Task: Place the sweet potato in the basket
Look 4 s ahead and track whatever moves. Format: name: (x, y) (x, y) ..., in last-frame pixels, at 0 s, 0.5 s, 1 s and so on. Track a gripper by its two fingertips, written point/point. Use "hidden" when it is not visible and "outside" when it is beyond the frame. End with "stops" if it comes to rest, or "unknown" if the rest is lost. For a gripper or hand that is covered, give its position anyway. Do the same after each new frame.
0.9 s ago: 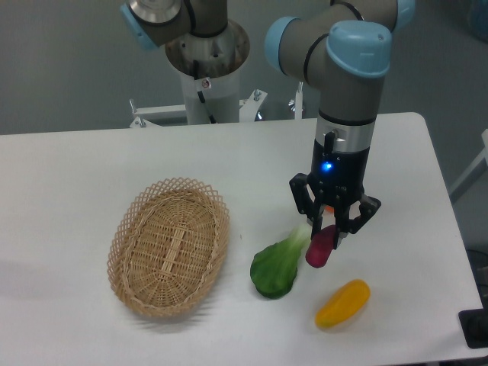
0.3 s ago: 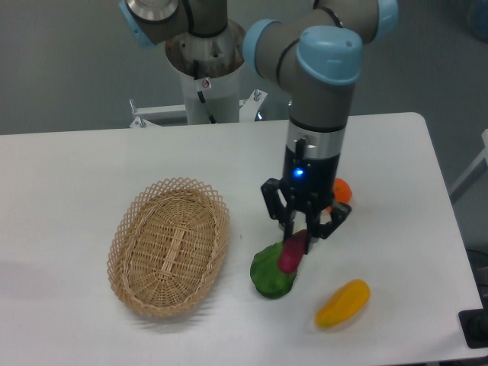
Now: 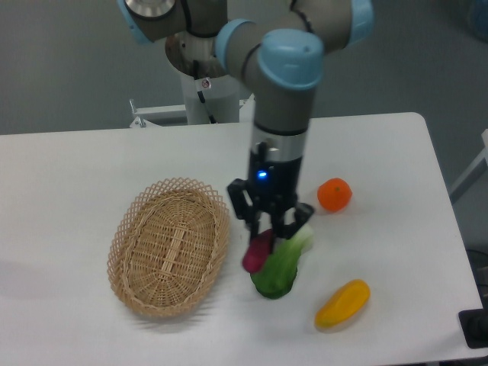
purple sweet potato: (258, 251) (187, 254) (172, 252) (175, 251) (177, 250) stops
gripper: (275, 248)/(259, 242) (198, 251)/(184, 244) (181, 253)/(172, 244) (182, 247)/(174, 238) (184, 246)/(174, 235) (186, 261)/(159, 237) (245, 272)/(203, 259) (330, 229)/(286, 208) (364, 191)/(327, 162)

